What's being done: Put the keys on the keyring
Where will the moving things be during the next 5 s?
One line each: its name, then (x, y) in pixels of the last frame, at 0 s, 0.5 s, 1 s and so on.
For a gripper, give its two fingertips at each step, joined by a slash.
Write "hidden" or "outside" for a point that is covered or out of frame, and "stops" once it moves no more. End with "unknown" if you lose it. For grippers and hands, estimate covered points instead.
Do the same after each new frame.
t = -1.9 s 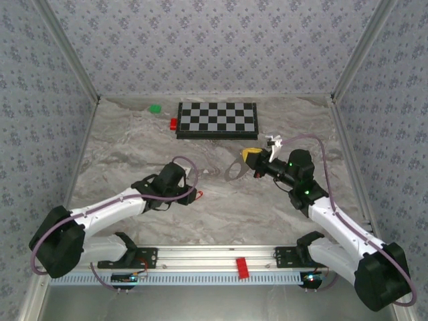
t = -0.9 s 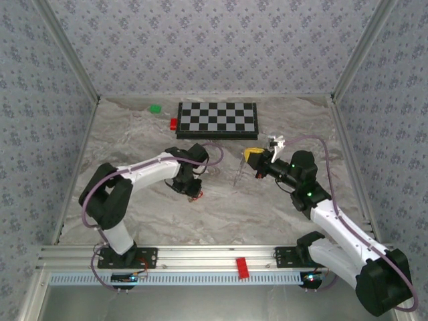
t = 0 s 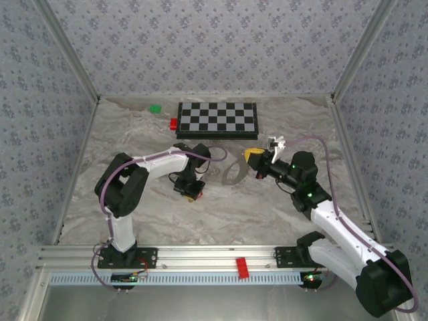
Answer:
key with red tag: (197, 195) (195, 190) (192, 186) (192, 191) (191, 196) hidden hidden (191, 194) stops
robot's left gripper: (191, 198)/(192, 199) (193, 190)/(193, 190) (189, 185)/(189, 185) (187, 196)/(190, 197) (184, 191)/(191, 193) (188, 198)/(196, 201) (185, 198)/(190, 200) (184, 195)/(189, 197) (183, 200)/(188, 200) (185, 199)/(189, 199) (189, 197)/(193, 197)

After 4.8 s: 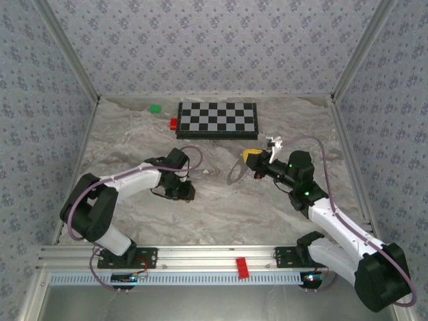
key with red tag: (191, 194) hidden hidden hidden hidden hidden hidden (189, 169) (200, 165) (213, 162) (215, 165)
metal keyring plate: (237, 171) (236, 171) (236, 171) (235, 171) (235, 171) (236, 171) (236, 171) (235, 171) (232, 172) (227, 173) (225, 175)
robot's left gripper: (187, 198)/(191, 198) (188, 196)/(192, 196) (184, 198)/(189, 198) (187, 198)/(191, 199) (188, 199)/(191, 200) (188, 199)/(190, 200) (189, 199)/(189, 199) (186, 170)/(186, 170) (196, 155)/(196, 155) (210, 156)/(210, 156) (212, 159)/(212, 159)
robot's right gripper: (244, 153)/(244, 153) (244, 153)/(244, 153) (244, 153)/(244, 153) (244, 153)/(244, 153) (244, 153)/(244, 153) (244, 153)/(244, 153) (244, 153)/(244, 153) (243, 154)/(243, 154) (241, 148)/(241, 148) (231, 152)/(231, 152) (228, 155)/(228, 155)

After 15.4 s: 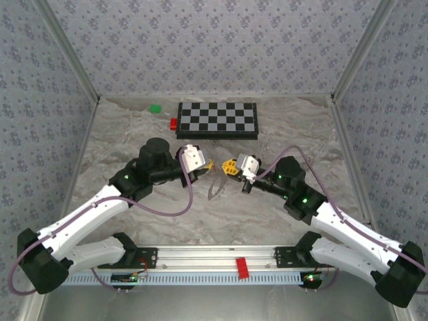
robot's left gripper: (211, 162)/(211, 162) (208, 166)/(208, 166) (209, 169)/(209, 169) stops

